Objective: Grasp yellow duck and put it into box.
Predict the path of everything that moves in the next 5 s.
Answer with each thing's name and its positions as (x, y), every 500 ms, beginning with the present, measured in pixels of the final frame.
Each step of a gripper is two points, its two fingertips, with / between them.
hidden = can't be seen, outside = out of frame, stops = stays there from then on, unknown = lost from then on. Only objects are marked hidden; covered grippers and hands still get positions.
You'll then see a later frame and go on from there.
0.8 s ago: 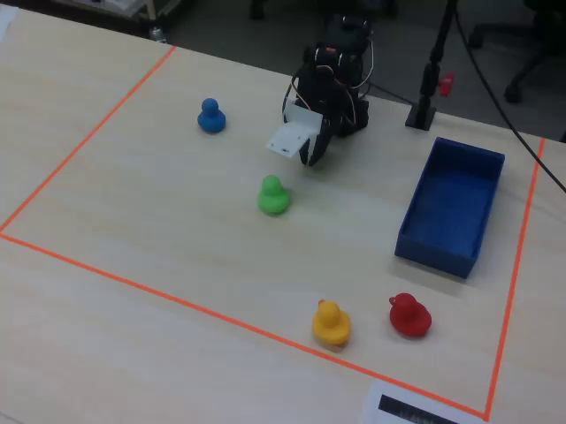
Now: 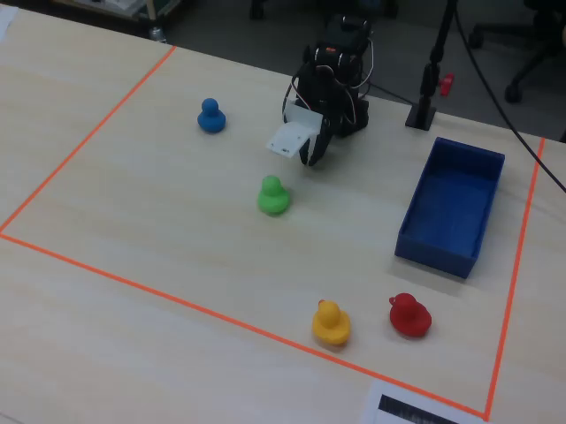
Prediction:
gripper: (307, 166)/(307, 166) (307, 166)/(307, 166) (308, 166)/(308, 166) (307, 166)/(313, 168) (301, 128)/(334, 138) (298, 179)/(337, 192) (321, 240)/(367, 252) (306, 277)/(355, 285) (294, 294)/(345, 300) (309, 310)/(360, 314) (310, 323)/(345, 326)

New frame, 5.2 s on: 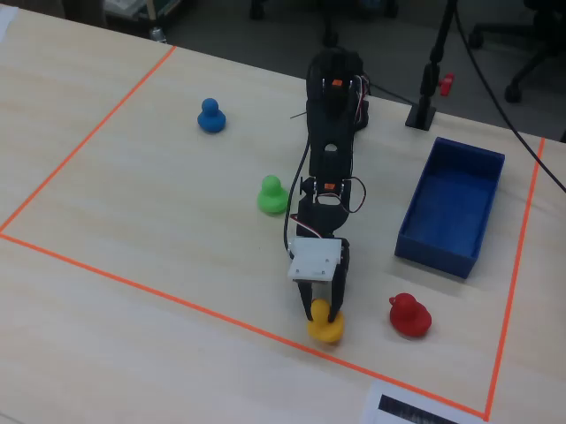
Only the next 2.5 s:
yellow rubber duck: (325, 322) (383, 197) (437, 160) (464, 181) (469, 192) (470, 193)
gripper: (312, 323)/(324, 325) (343, 218)/(350, 217) (423, 158)/(429, 159) (457, 178)/(464, 180) (430, 173)/(479, 181) (307, 139)/(307, 139)

